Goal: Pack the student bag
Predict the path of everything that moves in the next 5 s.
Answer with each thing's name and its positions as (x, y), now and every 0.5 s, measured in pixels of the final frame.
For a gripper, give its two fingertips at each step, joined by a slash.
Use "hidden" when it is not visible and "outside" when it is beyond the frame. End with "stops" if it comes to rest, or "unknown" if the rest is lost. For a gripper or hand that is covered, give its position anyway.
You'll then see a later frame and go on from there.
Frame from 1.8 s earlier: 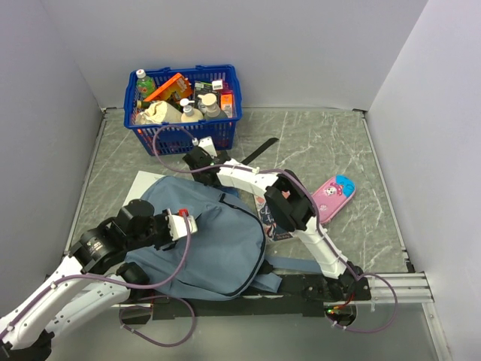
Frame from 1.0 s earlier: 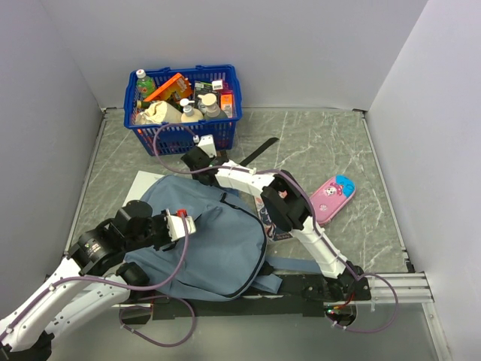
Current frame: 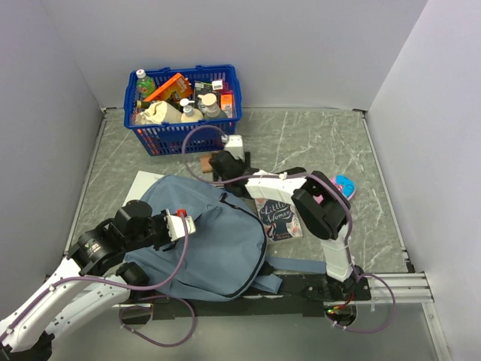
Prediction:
blue backpack: (203, 238) (203, 238) (203, 238) (203, 238) (203, 238) (203, 238) (202, 238) (193, 232) (192, 231) (196, 234) (198, 235)
brown wallet: (214, 162) (214, 162) (214, 163) (214, 163) (214, 166) (214, 168) (222, 175) (245, 179) (258, 181) stops
robot's left gripper: (181, 228)/(181, 228) (180, 228)/(180, 228) (180, 228)/(180, 228) (179, 227)/(179, 228) (178, 228)/(179, 228) (178, 228)/(179, 228) (178, 227)/(178, 227) (164, 218)/(164, 218) (164, 223)/(164, 224) (177, 219)/(177, 219) (177, 221)/(177, 222)
robot's right gripper: (221, 170)/(242, 169) (210, 160)/(220, 159) (206, 154)/(229, 158) (216, 168)/(236, 173) (210, 173)/(232, 170) (204, 166)/(226, 163) (226, 168)/(247, 171) (241, 173)/(259, 175) (259, 176)/(278, 179) (253, 170)/(277, 173) (251, 175)/(273, 179)

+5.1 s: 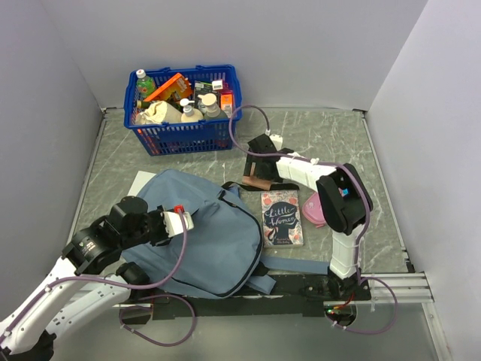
brown wallet: (257, 179) (254, 176) (254, 178) (256, 164) (232, 206) (224, 208) (217, 209) (208, 206) (202, 214) (202, 224) hidden
robot's left gripper: (177, 221)/(177, 222) (177, 222)/(177, 223) (178, 222)/(178, 223) (183, 219)/(183, 219) (189, 207)/(189, 207) (189, 206)/(189, 207) (189, 210)/(189, 210) (188, 211)/(189, 211) (186, 212)/(186, 212) (190, 215)/(190, 215) (184, 211)/(184, 211)
robot's right gripper: (251, 174)/(273, 178) (260, 178)/(267, 181) (266, 180)/(266, 180) (269, 165)/(269, 165) (247, 205)/(247, 205) (229, 219)/(229, 219) (225, 211)/(225, 211) (219, 208)/(219, 208) (197, 208)/(197, 208) (210, 227)/(210, 227) (176, 216)/(180, 215)

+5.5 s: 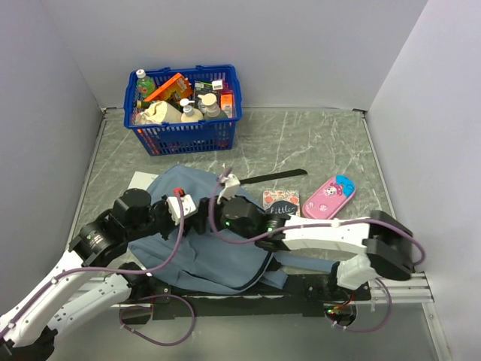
blue backpack: (203, 232) (205, 236) (205, 237) (205, 238) (204, 239) (206, 240) stops
robot's left gripper: (190, 215)/(190, 215) (191, 217)/(192, 217) (193, 218)/(193, 218) (193, 219)/(193, 219) (190, 219)/(190, 219) (194, 215)/(197, 225) (188, 216)/(190, 238) (186, 236)/(183, 248) (184, 238)/(182, 243) (184, 241)/(184, 241) (194, 225)/(194, 225)
robot's right gripper: (188, 218)/(204, 212) (193, 220)/(193, 220) (203, 224)/(203, 224) (191, 221)/(191, 221) (184, 224)/(202, 215) (198, 230)/(218, 211) (212, 255)/(231, 237) (209, 262)/(225, 247) (208, 262)/(225, 246) (206, 262)/(223, 246) (204, 258)/(224, 247)

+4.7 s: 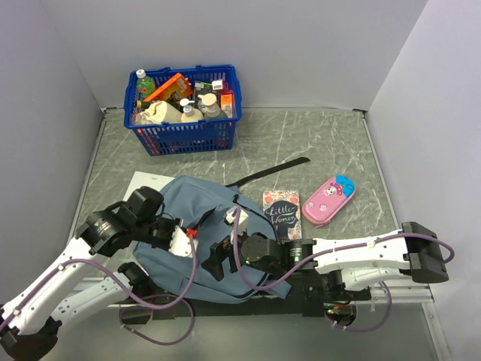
blue backpack: (208, 241) (209, 240) (209, 240) (210, 239) (212, 237) (215, 235) (221, 239) stops
robot's left gripper: (187, 237)/(187, 237) (196, 226)/(196, 226) (198, 228)/(198, 228) (199, 230)/(199, 230) (205, 226)/(205, 226) (214, 216)/(214, 216) (213, 208)/(213, 208) (206, 213)/(206, 213) (202, 219)/(202, 219) (200, 221)/(200, 221) (199, 215)/(200, 225)
robot's right gripper: (202, 264)/(221, 246) (204, 253)/(221, 244) (187, 258)/(204, 249) (196, 254)/(197, 253) (193, 255)/(193, 255) (197, 247)/(197, 247) (206, 269)/(219, 255) (228, 240)/(245, 218) (208, 238)/(218, 215) (195, 233)/(200, 217) (198, 225)/(198, 225)

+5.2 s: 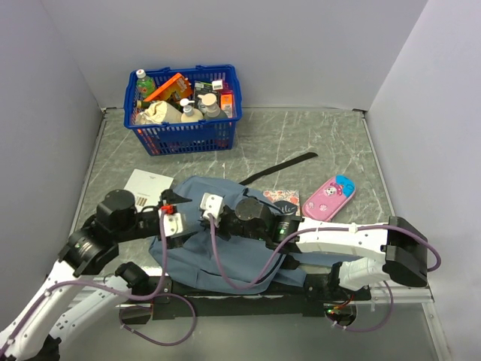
robot's left gripper: (192, 202)/(198, 231) (197, 221)/(200, 244) (207, 214)/(212, 232) (212, 218)/(215, 226) (215, 219)/(218, 229) (219, 216)/(222, 226) (222, 221)/(222, 221) (217, 228)/(217, 228) (213, 238)/(213, 238) (210, 232)/(210, 232) (209, 205)/(214, 227)
robot's right gripper: (201, 222)/(201, 222) (205, 215)/(205, 215) (208, 211)/(208, 211) (211, 211)/(211, 211) (213, 201)/(213, 201) (216, 198)/(216, 198) (216, 199)/(216, 199) (221, 194)/(221, 194) (234, 183)/(234, 183) (230, 179)/(230, 179) (240, 189)/(240, 189)

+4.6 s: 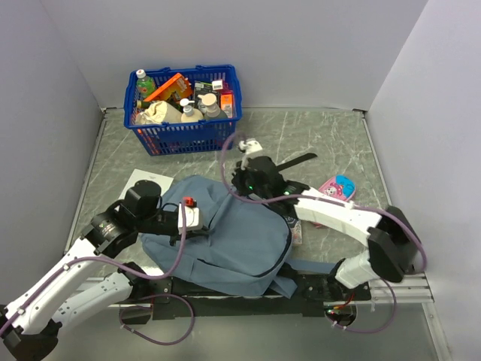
blue backpack: (219, 238) (230, 235) (231, 235) (232, 236) (231, 238) (227, 243) (219, 238) (211, 233) (209, 235) (208, 241) (207, 244)
robot's left gripper: (209, 233)/(209, 233) (214, 199)/(220, 226) (223, 212)/(229, 237) (226, 206)/(233, 230) (229, 222)/(229, 222) (227, 230)/(227, 230) (222, 236)/(222, 236) (215, 219)/(215, 219) (214, 220)/(214, 220) (209, 229)/(209, 229) (204, 235)/(204, 235)
robot's right gripper: (234, 179)/(234, 179) (238, 196)/(238, 196) (241, 194)/(241, 194) (239, 198)/(239, 198) (237, 199)/(237, 199) (239, 197)/(239, 197) (247, 190)/(261, 184) (253, 207)/(263, 202) (248, 236)/(250, 234) (260, 204)/(276, 195) (246, 219)/(252, 200)

